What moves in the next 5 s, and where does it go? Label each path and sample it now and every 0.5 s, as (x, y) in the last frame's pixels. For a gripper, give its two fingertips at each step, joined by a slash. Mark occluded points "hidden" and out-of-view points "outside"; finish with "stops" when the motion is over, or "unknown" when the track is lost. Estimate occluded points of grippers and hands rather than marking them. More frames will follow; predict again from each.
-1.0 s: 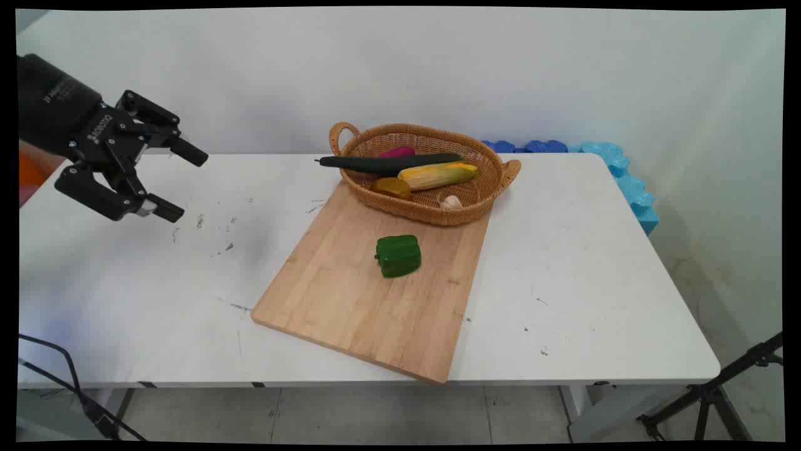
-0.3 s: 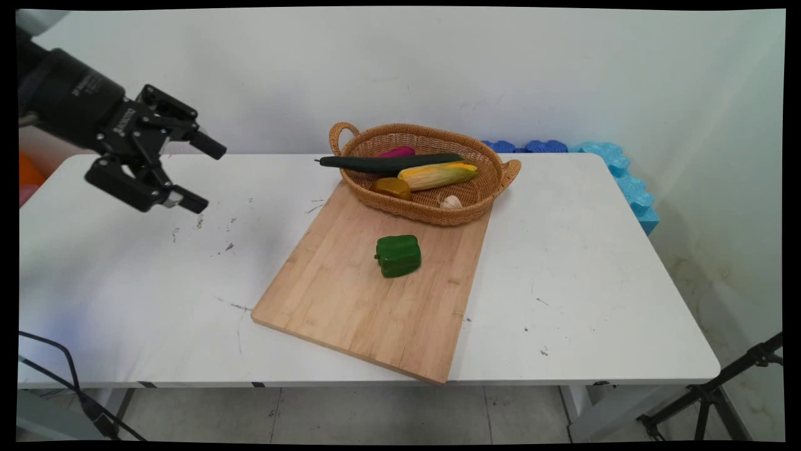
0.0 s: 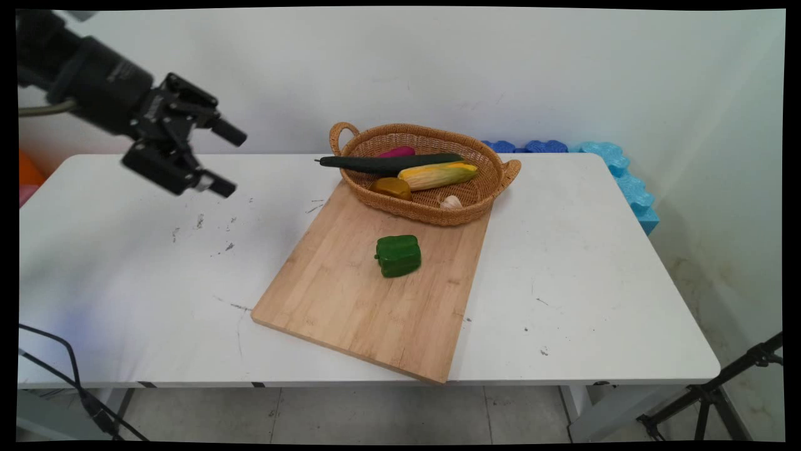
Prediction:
long dark green cucumber: (392, 164) (392, 164) (392, 164) (392, 164) (392, 164) (392, 164) (392, 164) (391, 163) (390, 162) (394, 160) (401, 136)
black two-finger gripper: (232, 192)/(243, 140) (298, 161)/(293, 117) (357, 144)/(342, 107) (392, 143)/(375, 113) (401, 143)/(385, 116) (395, 150)/(382, 124) (388, 162)/(377, 134) (382, 167)/(375, 143) (376, 165)/(373, 152) (378, 163)/(375, 150) (380, 140)/(377, 128)

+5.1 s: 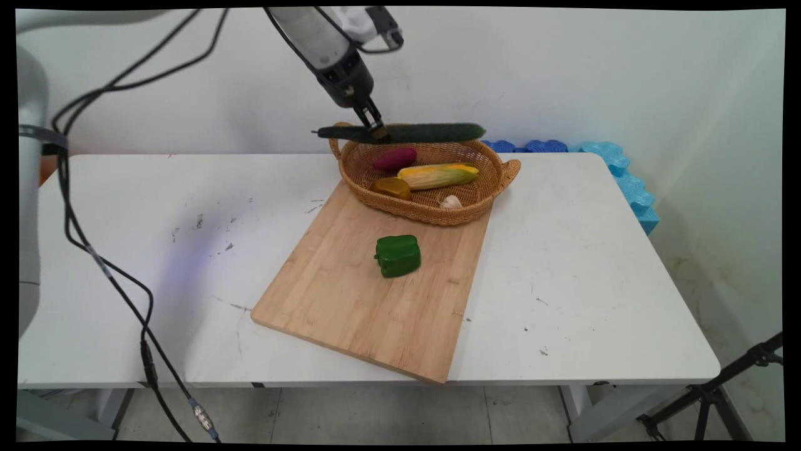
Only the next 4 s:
long dark green cucumber: (402, 133) (397, 126) (377, 152) (350, 200) (336, 239) (336, 268) (343, 282) (351, 293) (358, 303)
black two-finger gripper: (380, 137)/(377, 125) (370, 133)/(367, 121) (343, 160)/(343, 145) (313, 208)/(317, 191) (298, 244)/(306, 229) (299, 272)/(306, 256) (305, 287)/(314, 267) (313, 301)/(324, 274) (319, 312)/(332, 281)

